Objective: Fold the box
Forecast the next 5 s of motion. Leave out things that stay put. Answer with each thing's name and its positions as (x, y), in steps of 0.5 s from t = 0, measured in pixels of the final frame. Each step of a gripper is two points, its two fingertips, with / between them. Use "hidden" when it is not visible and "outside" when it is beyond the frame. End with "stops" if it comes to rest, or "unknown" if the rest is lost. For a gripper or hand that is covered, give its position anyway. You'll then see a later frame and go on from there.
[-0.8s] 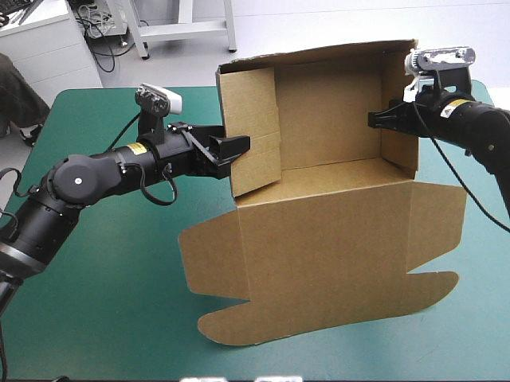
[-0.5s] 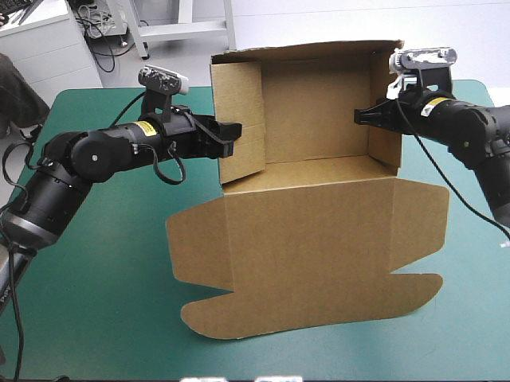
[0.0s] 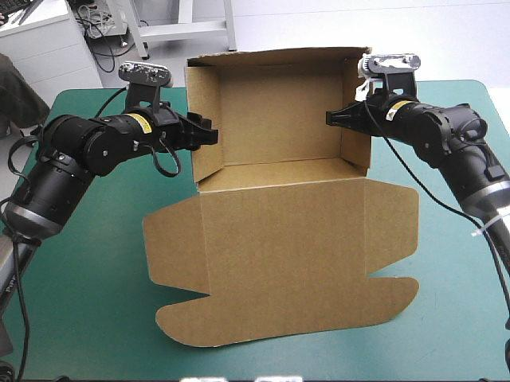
brown cardboard box: (281, 205) (281, 209) (284, 212) (287, 236) (288, 259) (288, 254) (290, 250) (290, 250) (290, 250) (290, 250) (295, 253)
left gripper: (204, 121)/(212, 123) (206, 122)/(214, 124) (200, 133)/(208, 134) (209, 150)/(217, 152) (217, 171)/(224, 172) (214, 173)/(224, 175) (202, 158)/(219, 162) (177, 151)/(196, 156) (148, 214)/(165, 220) (131, 279)/(147, 286) (125, 293)/(141, 300)
right gripper: (351, 106)/(359, 105) (348, 111)/(356, 111) (351, 120)/(359, 119) (351, 145)/(359, 144) (346, 168)/(354, 167) (334, 167)/(347, 165) (331, 155)/(352, 152) (339, 150)/(360, 146) (331, 160)/(353, 155) (328, 166)/(344, 161) (332, 165)/(340, 162)

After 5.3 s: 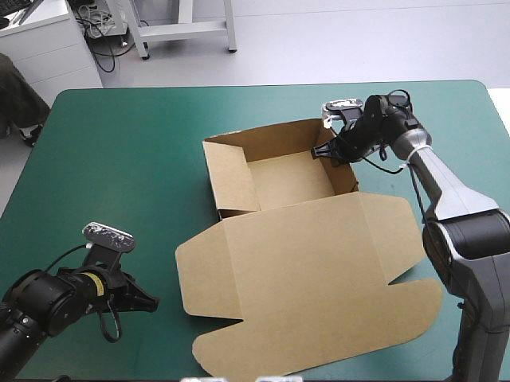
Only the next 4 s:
brown cardboard box: (301, 256) (376, 230) (421, 220) (433, 225) (427, 224) (419, 221) stops
left gripper: (122, 289)/(138, 297) (118, 287)/(135, 295) (116, 286)/(133, 293) (116, 286)/(132, 293) (115, 285)/(131, 292) (111, 283)/(127, 296) (105, 279)/(117, 305) (104, 290)/(114, 321) (105, 296)/(114, 327)
right gripper: (334, 165)/(342, 162) (430, 152)/(437, 151) (490, 152)/(498, 152) (491, 154)/(508, 156) (479, 136)/(507, 140) (460, 140)/(491, 141) (427, 186)/(460, 182) (418, 247)/(458, 241) (419, 289)/(465, 282)

